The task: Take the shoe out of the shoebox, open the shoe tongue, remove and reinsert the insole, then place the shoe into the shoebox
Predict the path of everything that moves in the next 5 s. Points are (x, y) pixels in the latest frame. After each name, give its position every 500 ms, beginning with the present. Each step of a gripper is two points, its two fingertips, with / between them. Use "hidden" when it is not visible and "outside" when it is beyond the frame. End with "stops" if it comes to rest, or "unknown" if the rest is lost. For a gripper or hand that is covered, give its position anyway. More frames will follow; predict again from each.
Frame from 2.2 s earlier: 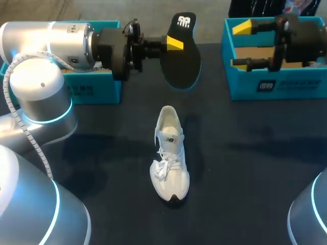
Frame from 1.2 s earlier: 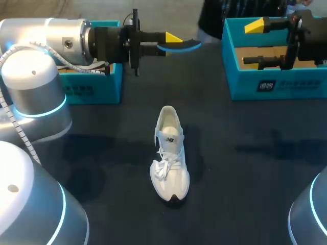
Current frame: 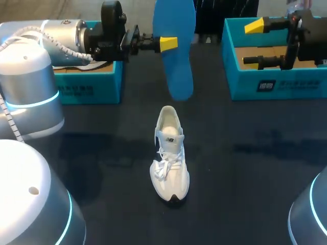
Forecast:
black and blue insole: (176, 42) (177, 47) (177, 53) (179, 59) stops
robot's right gripper: (245, 32)/(243, 60) (245, 32)/(243, 60) (245, 32)/(243, 60) (240, 30)/(243, 56) (225, 19)/(239, 46) (208, 12)/(233, 34) (187, 9)/(219, 26) (169, 11)/(206, 21) (165, 15)/(205, 19) (158, 17)/(199, 19) (158, 15)/(199, 19)

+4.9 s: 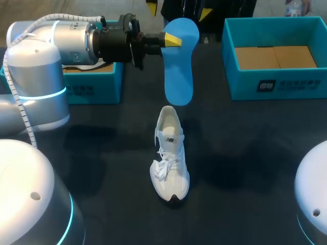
black and blue insole: (179, 60) (179, 61) (179, 61) (179, 61) (179, 61) (179, 61) (179, 60) (179, 59) (179, 57) (179, 46) (179, 36)
robot's left gripper: (181, 45)/(181, 43) (181, 45)/(181, 43) (181, 45)/(181, 43) (181, 45)/(181, 43) (181, 45)/(181, 43) (181, 45)/(181, 43) (181, 45)/(181, 43) (181, 45)/(181, 43) (181, 44)/(181, 42) (181, 38)/(181, 37) (180, 33)/(180, 33)
robot's right gripper: (156, 15)/(197, 19) (171, 16)/(211, 23) (194, 19)/(230, 30) (212, 21)/(244, 35) (226, 28)/(249, 47) (228, 34)/(242, 57) (233, 41)/(237, 65) (232, 42)/(235, 66) stops

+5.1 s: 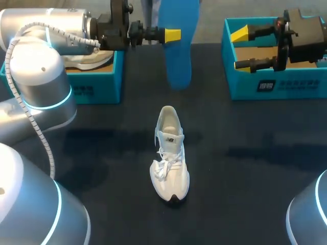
black and blue insole: (179, 34) (180, 29) (180, 29) (180, 35) (181, 40) (184, 43) (194, 44) (201, 41) (205, 41) (206, 42) (211, 42)
robot's left gripper: (180, 33)/(181, 34) (182, 34)/(182, 35) (181, 33)/(181, 35) (181, 35)/(181, 37) (181, 37)/(181, 39) (183, 40)/(183, 41) (195, 42)/(195, 44) (202, 38)/(202, 40) (206, 38)/(205, 40) (207, 35)/(206, 44) (192, 33)/(188, 60)
robot's right gripper: (231, 41)/(234, 65) (231, 41)/(234, 65) (231, 41)/(234, 65) (231, 41)/(234, 65) (231, 41)/(234, 65) (227, 39)/(230, 64) (213, 39)/(216, 58) (205, 44)/(207, 55) (204, 47)/(205, 53) (205, 49)/(205, 50) (212, 53)/(212, 54)

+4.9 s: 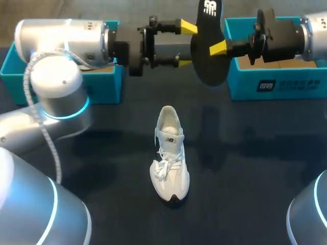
black and blue insole: (210, 42) (217, 41) (218, 39) (216, 38) (209, 41) (203, 42) (196, 42) (195, 46) (194, 49) (192, 52) (191, 53)
robot's left gripper: (196, 32)/(193, 56) (173, 47)/(166, 72) (169, 59)/(155, 81) (162, 63)/(145, 84) (154, 71)/(134, 97) (154, 69)/(133, 95) (153, 72)/(132, 97) (148, 74)/(129, 99) (141, 76)/(122, 101) (138, 73)/(120, 99) (135, 84)/(117, 109)
robot's right gripper: (210, 52)/(210, 53) (219, 53)/(219, 53) (218, 51)/(218, 51) (216, 52)/(216, 52) (209, 56)/(209, 56) (201, 59)/(201, 59) (197, 56)/(197, 56) (196, 61)/(196, 61) (194, 65)/(194, 65) (191, 68)/(191, 68) (189, 73)/(189, 73)

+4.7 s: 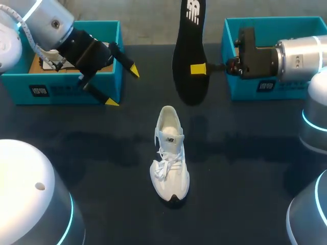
black and blue insole: (191, 53) (190, 54) (190, 54) (190, 54) (190, 53) (187, 54) (181, 55) (175, 56) (172, 58) (170, 60) (170, 62)
robot's left gripper: (136, 78)/(118, 103) (133, 88)/(116, 113) (130, 87)/(118, 113) (129, 88)/(117, 114) (129, 88)/(117, 114) (130, 96)/(119, 121) (131, 101)/(121, 125) (134, 102)/(125, 126) (136, 103)/(127, 127) (135, 105)/(126, 129) (135, 107)/(127, 132)
robot's right gripper: (191, 70)/(191, 70) (189, 74)/(189, 74) (189, 73)/(189, 73) (189, 72)/(189, 72) (189, 72)/(189, 72) (186, 74)/(186, 74) (175, 76)/(175, 76) (175, 76)/(175, 76) (173, 80)/(173, 80) stops

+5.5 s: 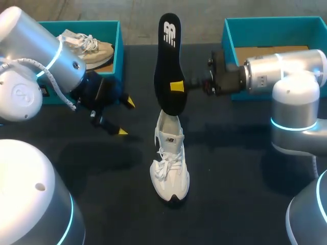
black and blue insole: (170, 66) (170, 69) (170, 74) (169, 78) (169, 82) (168, 87) (167, 93) (166, 99) (166, 103) (165, 107) (168, 106)
robot's left gripper: (132, 109)/(126, 133) (136, 112)/(130, 136) (142, 113)/(137, 136) (141, 112)/(138, 136) (143, 114)/(141, 138) (143, 116)/(142, 139) (143, 115)/(142, 140) (145, 114)/(145, 138) (148, 114)/(148, 138) stops
robot's right gripper: (171, 87)/(171, 86) (171, 89)/(171, 89) (169, 93)/(170, 92) (169, 97)/(169, 96) (169, 98)/(169, 98) (168, 105)/(168, 104) (167, 109)/(167, 109) (166, 115)/(167, 115) (167, 120)/(167, 120) (165, 125)/(165, 125) (165, 124)/(165, 122)

